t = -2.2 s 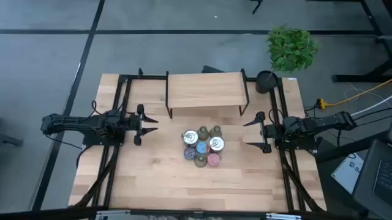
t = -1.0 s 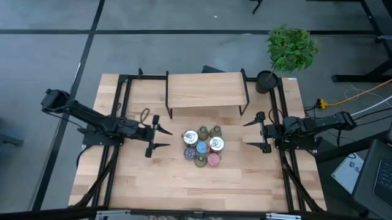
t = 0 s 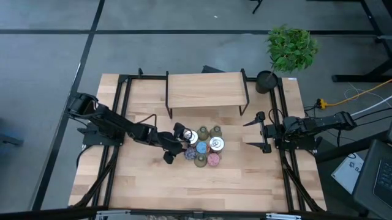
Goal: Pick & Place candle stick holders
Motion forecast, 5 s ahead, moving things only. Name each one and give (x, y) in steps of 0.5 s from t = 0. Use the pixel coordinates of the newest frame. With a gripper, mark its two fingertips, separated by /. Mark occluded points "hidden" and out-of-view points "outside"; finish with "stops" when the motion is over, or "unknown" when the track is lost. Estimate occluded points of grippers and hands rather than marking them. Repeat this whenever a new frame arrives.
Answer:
silver can with orange label: (190, 138) (190, 138) (189, 136) (188, 133) (187, 131) (187, 120) (188, 96) (183, 78) (180, 78) (177, 78) (176, 78)
robot's left gripper: (190, 141)/(187, 149) (189, 142)/(188, 146) (188, 143)/(188, 143) (186, 144)/(186, 144) (185, 140)/(185, 140) (183, 129)/(183, 129) (187, 102)/(187, 102) (184, 80)/(184, 80) (182, 77)/(182, 77) (181, 79)/(181, 80) (181, 76)/(183, 81)

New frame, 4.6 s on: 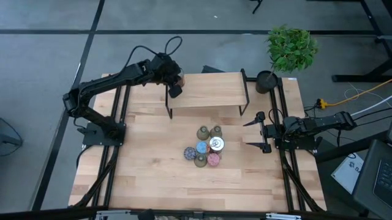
purple patterned candle tin: (190, 153) (190, 153) (190, 153) (190, 153) (190, 153) (190, 153) (190, 153) (190, 153) (190, 153) (188, 146) (193, 115)
robot's left gripper: (180, 79)/(181, 80) (181, 76)/(183, 82) (190, 101)/(189, 108) (188, 141)/(185, 148) (190, 149)/(186, 156) (190, 147)/(185, 157) (192, 146)/(186, 157) (192, 147)/(187, 158) (189, 147)/(185, 157) (187, 142)/(182, 153) (192, 109)/(190, 121)

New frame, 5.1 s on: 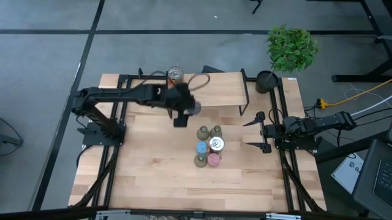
purple patterned candle tin: (194, 108) (204, 95) (203, 86) stops
robot's left gripper: (193, 102)/(192, 114) (201, 89)/(202, 101) (200, 82)/(203, 93) (197, 80)/(201, 89) (197, 81)/(201, 91) (197, 80)/(201, 91) (196, 79)/(200, 90) (198, 83)/(199, 96) (198, 92)/(199, 103) (194, 90)/(197, 101) (199, 89)/(202, 100)

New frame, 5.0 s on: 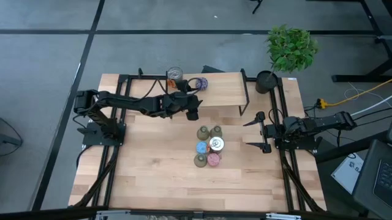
robot's left gripper: (199, 89)/(202, 100) (200, 92)/(203, 103) (202, 90)/(203, 93) (202, 88)/(202, 88) (202, 84)/(202, 84) (204, 87)/(204, 87) (198, 106)/(198, 106) (188, 139)/(188, 139) (187, 150)/(187, 151) (187, 151)/(186, 152) (185, 154)/(184, 155)

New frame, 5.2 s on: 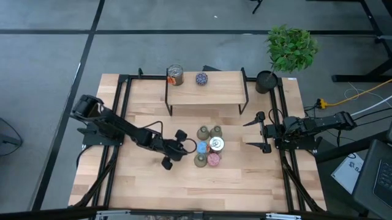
light blue candle tin: (202, 147) (202, 147) (202, 147) (202, 145) (199, 141) (193, 139) (189, 135) stops
robot's left gripper: (188, 152)/(187, 154) (195, 145)/(191, 151) (200, 138)/(196, 147) (208, 141)/(203, 149) (205, 140)/(200, 148) (202, 137)/(197, 145) (193, 127)/(192, 137) (192, 126)/(192, 139) (190, 129)/(189, 142) (191, 132)/(190, 143) (191, 135)/(190, 146)

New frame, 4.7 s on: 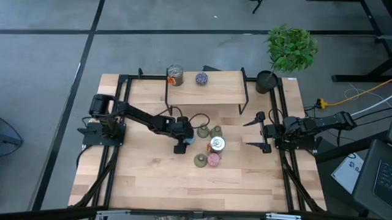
light blue candle tin: (189, 137) (189, 135) (195, 122) (203, 103) (204, 93) (202, 92) (201, 92) (201, 92) (201, 91) (201, 90) (202, 87)
robot's left gripper: (190, 134)/(189, 144) (192, 132)/(190, 144) (199, 118)/(197, 131) (208, 97)/(209, 109) (202, 87)/(206, 98) (201, 87)/(205, 98) (199, 85)/(205, 97) (203, 85)/(207, 98) (199, 99)/(200, 105) (198, 96)/(198, 97) (200, 97)/(200, 97)

